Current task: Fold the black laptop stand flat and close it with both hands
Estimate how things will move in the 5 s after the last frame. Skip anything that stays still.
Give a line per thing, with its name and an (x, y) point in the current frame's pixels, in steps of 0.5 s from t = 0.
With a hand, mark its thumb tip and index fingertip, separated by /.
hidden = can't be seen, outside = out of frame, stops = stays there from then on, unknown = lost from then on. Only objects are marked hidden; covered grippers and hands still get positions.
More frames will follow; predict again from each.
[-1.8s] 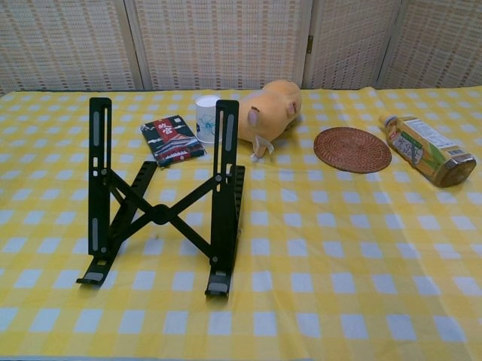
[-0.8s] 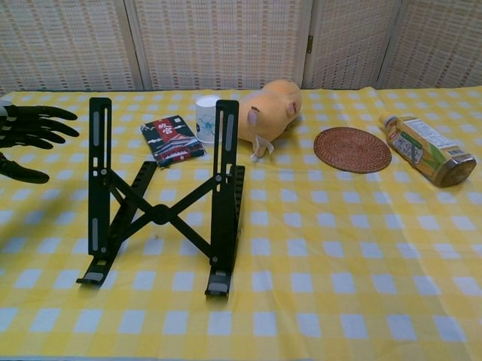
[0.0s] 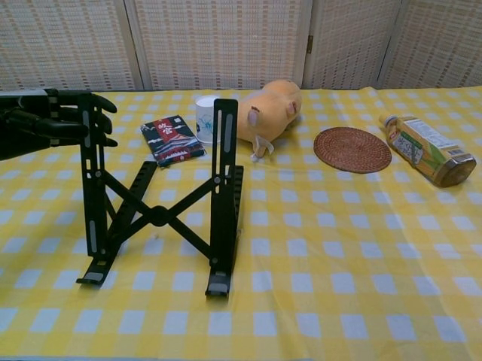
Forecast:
black laptop stand: (160, 203) (147, 213) (139, 221) (139, 222) (139, 222) (138, 222) (138, 225) stops
left robot hand: (85, 131)/(115, 110) (34, 164)/(73, 148) (7, 194)/(49, 182) (14, 201)/(53, 189) (20, 204)/(56, 192) (22, 207)/(57, 196) (26, 212)/(59, 202) (28, 215)/(60, 202) (30, 214)/(61, 203) (31, 217)/(62, 204) (30, 219)/(62, 206)
right robot hand: outside outside (336, 221)/(286, 114) (230, 221)/(201, 137) (203, 242)/(178, 189) (204, 253)/(179, 207) (211, 264)/(183, 218) (231, 262)/(207, 190) (237, 259)/(224, 218) (228, 267)/(224, 233) (219, 269)/(220, 237)

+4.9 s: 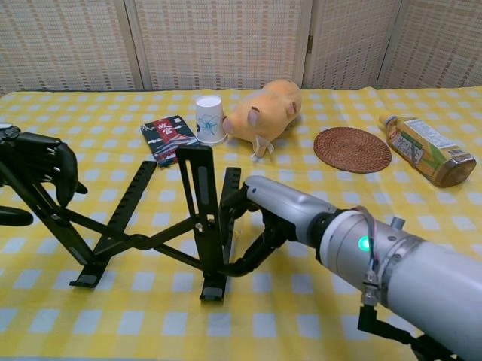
left robot hand: (31, 219)/(63, 206) (28, 219)/(61, 207) (25, 222)/(60, 207) (26, 225)/(68, 199) (32, 229)/(86, 184) (39, 242)/(73, 199) (60, 252)/(76, 218) (62, 253)/(76, 222) (66, 258)/(86, 226) (72, 256)/(92, 229) (73, 255)/(94, 230)
right robot hand: (221, 269)/(221, 237) (213, 269)/(214, 237) (210, 267)/(210, 236) (208, 262)/(208, 229) (214, 244)/(203, 207) (208, 228)/(193, 191) (205, 227)/(191, 190) (205, 229)/(191, 193) (205, 230)/(192, 195) stops

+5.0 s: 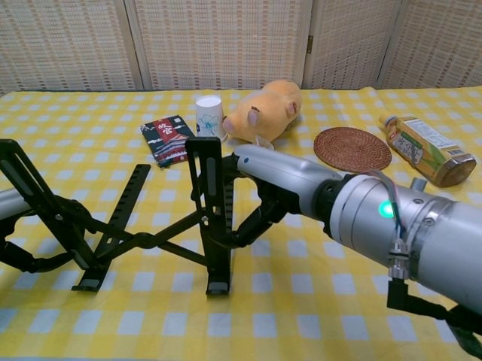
black laptop stand: (140, 226) (145, 225) (148, 219) (158, 212) (170, 223) (171, 223) (171, 223) (172, 224) (185, 229) (199, 236) (201, 237)
left robot hand: (73, 255)/(93, 230) (70, 253)/(96, 224) (49, 241)/(88, 201) (36, 222)/(76, 179) (38, 202)/(77, 160) (67, 173)/(102, 137) (94, 184)/(137, 129) (118, 191)/(156, 137) (135, 199)/(172, 146) (144, 205)/(181, 150) (144, 207)/(180, 151)
right robot hand: (206, 233)/(194, 198) (209, 231)/(193, 180) (206, 209)/(193, 132) (213, 168)/(207, 95) (241, 136)/(234, 62) (257, 163)/(220, 78) (284, 178)/(238, 94) (292, 179)/(248, 99) (301, 184)/(255, 114) (315, 211)/(277, 167) (305, 237)/(272, 203)

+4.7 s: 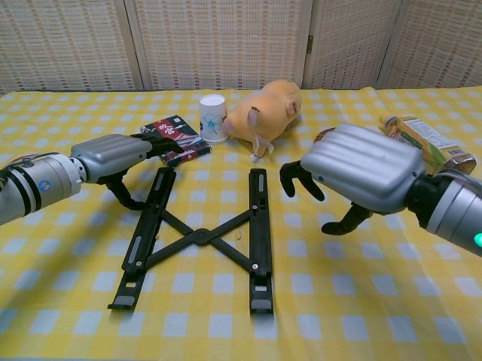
left robot hand: (146, 206)/(182, 151) (143, 208)/(178, 150) (143, 208)/(176, 152) (144, 208)/(177, 154) (149, 209)/(184, 157) (159, 214)/(195, 162) (168, 220)/(205, 166) (154, 214)/(188, 147) (128, 197)/(160, 127) (117, 193)/(146, 126) (110, 194)/(138, 127)
right robot hand: (323, 229)/(291, 195) (289, 244)/(256, 211) (280, 246)/(249, 215) (271, 247)/(241, 217) (261, 247)/(230, 216) (248, 248)/(217, 219) (242, 248)/(205, 215) (245, 249)/(179, 195) (261, 259)/(173, 210) (247, 261)/(157, 228) (244, 264)/(155, 236)

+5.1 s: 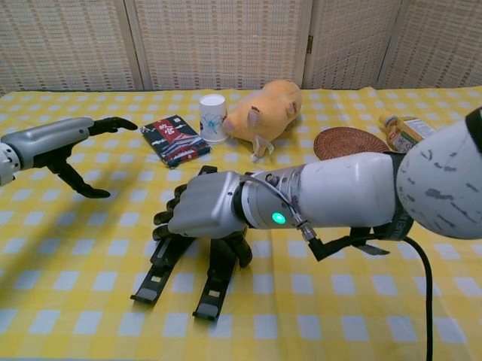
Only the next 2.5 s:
black laptop stand: (200, 236) (203, 237) (209, 234) (215, 226) (224, 238) (224, 238)
left robot hand: (108, 195)/(136, 128) (109, 197)/(137, 129) (110, 197)/(138, 130) (112, 196)/(141, 128) (99, 180)/(127, 110) (26, 141)/(48, 60)
right robot hand: (244, 265)/(156, 237) (241, 263)/(161, 239) (236, 257)/(172, 236) (235, 250)/(189, 231) (246, 235)/(153, 188) (373, 159)/(308, 68)

